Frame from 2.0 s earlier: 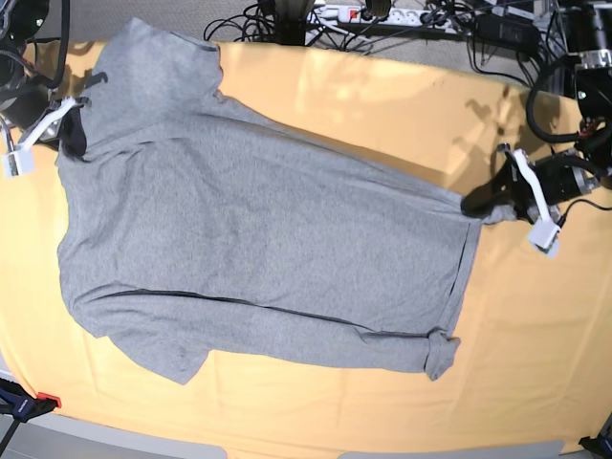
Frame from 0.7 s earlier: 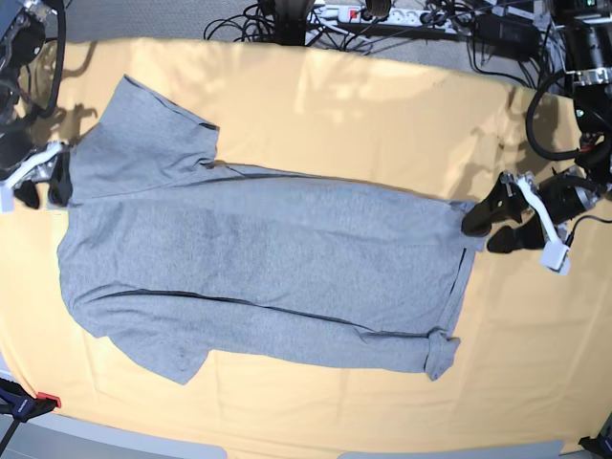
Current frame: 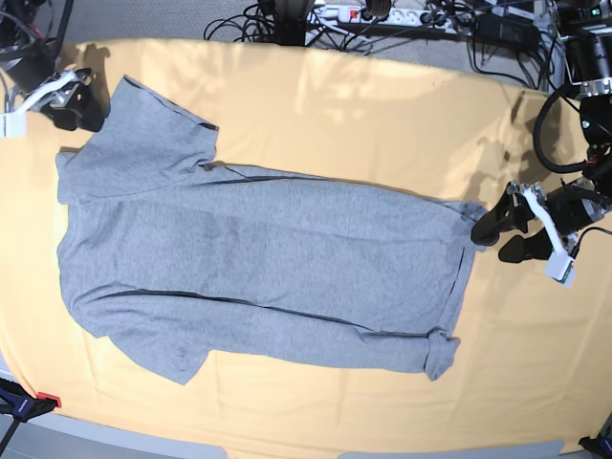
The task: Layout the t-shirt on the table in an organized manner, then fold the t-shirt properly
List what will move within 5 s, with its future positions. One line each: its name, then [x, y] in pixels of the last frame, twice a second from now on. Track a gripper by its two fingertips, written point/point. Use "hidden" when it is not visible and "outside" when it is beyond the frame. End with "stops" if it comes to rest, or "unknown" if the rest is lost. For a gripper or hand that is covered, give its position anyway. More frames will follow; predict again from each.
grey t-shirt: [251, 252] [251, 253] [251, 254] [254, 260] [258, 266] stops
robot's left gripper: [505, 257]/[479, 241] [504, 257]/[478, 241] [504, 257]/[478, 242] [504, 258]/[478, 242] [503, 257]/[478, 241] [503, 256]/[478, 240] [503, 256]/[477, 240] [531, 270]/[503, 262] [531, 263]/[505, 251] [514, 236]/[489, 217] [490, 242]/[464, 218]
robot's right gripper: [98, 134]/[76, 136] [116, 120]/[98, 116] [148, 114]/[137, 113] [132, 160]/[130, 161] [173, 242]/[171, 244] [167, 286]/[165, 286] [119, 296]/[117, 295] [112, 275]/[110, 275] [151, 283]/[134, 286] [163, 289]/[148, 295] [176, 222]/[162, 229]

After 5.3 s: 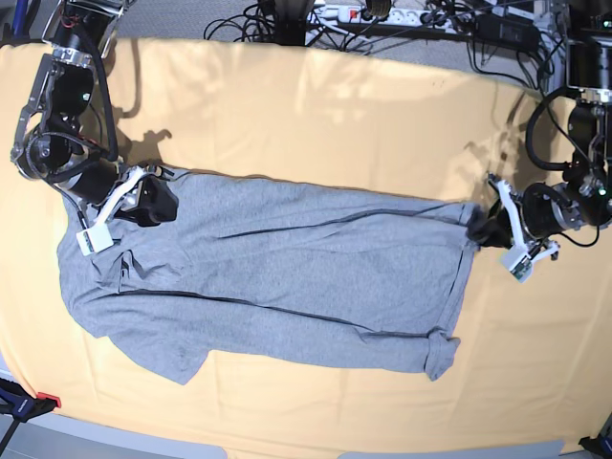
robot's left gripper: [480, 243]/[474, 237] [478, 269]/[477, 268] [483, 286]/[481, 285] [504, 311]/[479, 302] [538, 298]/[516, 294] [537, 276]/[516, 271] [535, 275]/[514, 271] [534, 275]/[514, 272] [529, 252]/[508, 251] [485, 234]/[465, 232] [460, 222]/[459, 222]
robot's right gripper: [176, 220]/[163, 226] [176, 219]/[163, 225] [177, 217]/[163, 223] [176, 218]/[163, 224] [82, 223]/[52, 225] [69, 177]/[43, 171] [89, 175]/[75, 168] [72, 174]/[71, 174] [58, 172]/[56, 172] stops

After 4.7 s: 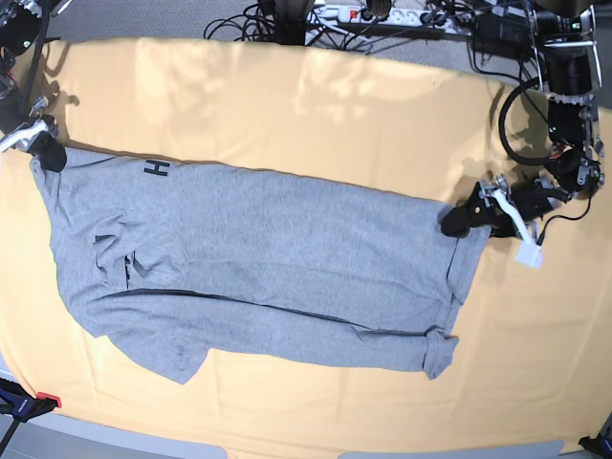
grey t-shirt: [253, 263] [256, 262] [256, 252] [256, 224] [257, 201] [259, 188] [259, 179] [259, 175] stops
robot's left gripper: [465, 230]/[446, 226] [476, 228]/[474, 228] [468, 207]/[467, 207] [467, 150]/[466, 149] [493, 144]/[491, 143] [487, 118]/[486, 117] [486, 104]/[484, 103] [488, 106]/[487, 104] [492, 108]/[485, 100] [548, 181]/[532, 165] [584, 285]/[565, 286]
robot's right gripper: [58, 175]/[56, 175] [53, 177]/[51, 176] [59, 160]/[56, 160] [62, 119]/[59, 120] [66, 102]/[63, 103] [69, 84]/[66, 85] [66, 68]/[63, 69] [65, 67]/[62, 68] [68, 63]/[59, 66] [47, 88]/[21, 99] [47, 107]/[20, 118]

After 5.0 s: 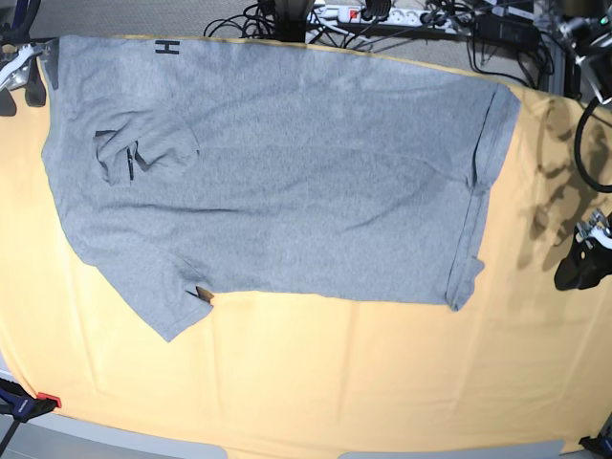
grey t-shirt: [259, 172] [259, 172] [259, 172] [259, 172] [260, 173] [260, 173] [260, 173] [267, 186] [275, 217] [276, 227] [272, 216]
robot's left gripper: [584, 285]/[565, 286] [520, 295]/[501, 302] [483, 299]/[458, 303] [453, 286]/[450, 286] [460, 290]/[458, 290] [459, 290]/[458, 290] [459, 290]/[457, 290] [458, 295]/[456, 295] [474, 356]/[473, 356] [453, 316]/[451, 316] [456, 296]/[455, 296]
robot's right gripper: [47, 107]/[20, 118] [47, 107]/[20, 118] [47, 107]/[20, 118] [45, 119]/[18, 130] [44, 235]/[21, 235] [94, 276]/[80, 266] [98, 253]/[93, 249] [85, 275]/[83, 275] [78, 304]/[76, 304] [106, 301]/[104, 300] [116, 283]/[113, 283]

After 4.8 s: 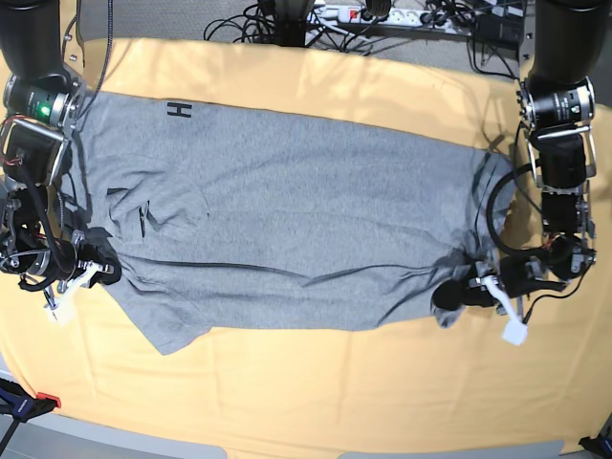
grey t-shirt: [274, 222] [270, 208] [269, 202] [269, 196] [269, 191] [269, 190] [269, 190] [269, 190] [269, 190] [269, 190] [274, 186]
robot's left gripper: [444, 302]/[443, 303] [470, 298]/[470, 298] [477, 301]/[476, 301] [488, 292]/[488, 293] [482, 255]/[481, 255] [488, 249]/[475, 251] [488, 251]/[476, 253] [489, 254]/[476, 256] [489, 255]/[477, 257] [490, 260]/[478, 263] [491, 260]/[478, 263]
robot's right gripper: [124, 282]/[122, 281] [119, 251]/[116, 252] [77, 259]/[75, 260] [81, 247]/[78, 248] [82, 241]/[79, 242] [90, 257]/[64, 262] [100, 293]/[73, 293] [139, 299]/[119, 291] [175, 281]/[164, 280] [164, 289]/[162, 290] [183, 201]/[181, 203]

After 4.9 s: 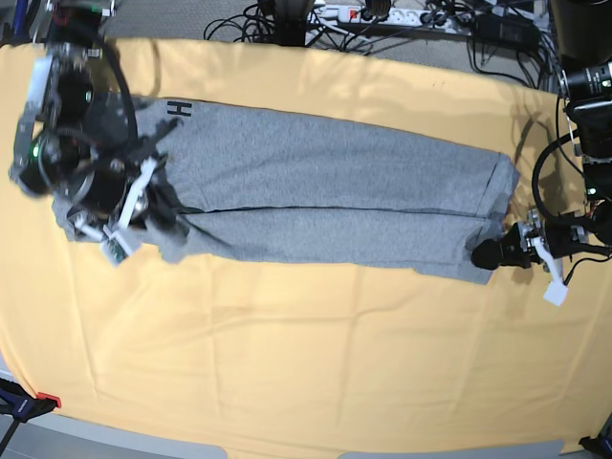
robot's left gripper: [490, 260]/[478, 263] [491, 261]/[478, 264] [492, 265]/[480, 269] [562, 287]/[555, 293] [572, 288]/[565, 294] stops
robot's right gripper: [178, 225]/[176, 227] [188, 153]/[186, 155] [172, 146]/[163, 155] [170, 122]/[152, 146] [158, 196]/[157, 198] [161, 197]/[159, 198] [201, 171]/[200, 172] [200, 178]/[199, 179] [205, 171]/[204, 172] [214, 143]/[213, 144] [134, 201]/[132, 201]

